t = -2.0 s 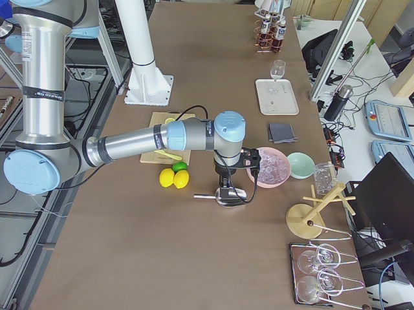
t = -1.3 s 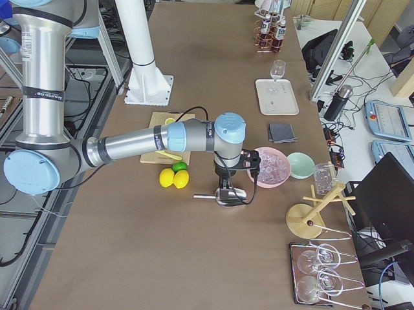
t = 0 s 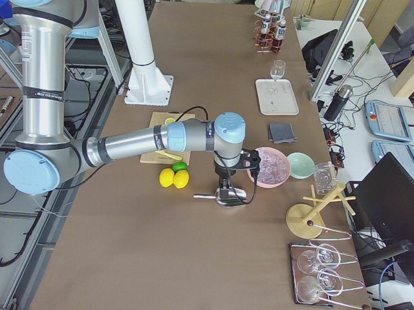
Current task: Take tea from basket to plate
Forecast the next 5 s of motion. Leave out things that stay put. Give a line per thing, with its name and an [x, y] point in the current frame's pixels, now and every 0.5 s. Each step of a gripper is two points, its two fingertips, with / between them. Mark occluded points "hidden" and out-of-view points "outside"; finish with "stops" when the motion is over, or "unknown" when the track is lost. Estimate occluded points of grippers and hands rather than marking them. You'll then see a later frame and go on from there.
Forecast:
robot's left gripper: outside outside outside outside outside outside outside/[268, 0] [278, 2]/[266, 2] [278, 3]/[266, 3] [279, 2]/[268, 2] [276, 3]/[269, 3]

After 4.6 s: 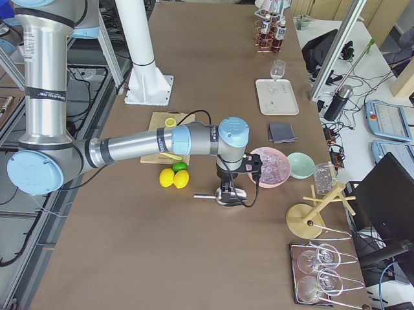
copper wire basket: [268, 35] [268, 35] [268, 35] [266, 34] [260, 28] [253, 20] [246, 12] [233, 21] [219, 30] [207, 43] [205, 52]
tea bottle: [265, 32] [265, 32] [265, 32] [263, 31] [256, 24] [248, 15] [240, 7] [227, 16] [213, 24] [201, 38] [199, 48]
tea bottle: [279, 36] [279, 36] [279, 36] [277, 36] [270, 29] [263, 21] [256, 14] [243, 22] [231, 30] [220, 45] [217, 55]
tea bottle: [274, 27] [274, 27] [274, 27] [272, 27] [266, 19] [258, 11] [250, 3] [237, 10] [225, 18] [213, 31] [211, 41]
robot's left gripper: [279, 2]/[268, 2] [276, 3]/[269, 3] [274, 4]/[271, 4] [274, 3]/[271, 3] outside outside outside outside outside [211, 6]/[207, 6] [206, 19]/[202, 19]
robot's right gripper: [225, 178]/[224, 199] [225, 177]/[225, 198] [224, 178]/[224, 199] [225, 177]/[225, 198] [225, 178]/[224, 199] [225, 177]/[225, 199] [225, 178]/[225, 199] [224, 179]/[224, 201] [220, 186]/[218, 208] [224, 182]/[223, 204] [226, 178]/[228, 199]

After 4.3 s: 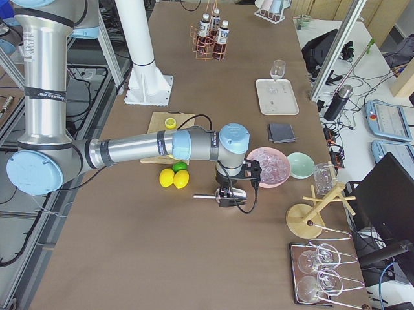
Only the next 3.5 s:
copper wire basket: [208, 39] [206, 49] [203, 59] [202, 65] [201, 70] [203, 75] [204, 78] [206, 78]
tea bottle: [202, 34] [200, 44] [197, 55] [195, 62] [194, 67] [195, 71] [197, 74] [199, 75]
tea bottle: [221, 41] [218, 51] [215, 62] [213, 69] [212, 75] [213, 81] [214, 84] [216, 84]
tea bottle: [214, 28] [212, 37] [209, 47] [208, 53] [207, 58] [209, 63] [211, 65] [212, 66]
robot's left gripper: [214, 1]/[210, 1] [207, 13]/[203, 14] [206, 24]/[202, 25] [206, 30]/[202, 31] [208, 40]/[204, 41] [208, 45]/[204, 45] stops
robot's right gripper: [224, 183]/[223, 204] [224, 182]/[224, 203] [228, 170]/[231, 190] [219, 163]/[224, 184] [205, 164]/[212, 184] [202, 172]/[214, 189] [200, 188]/[218, 200] [199, 199]/[220, 207]

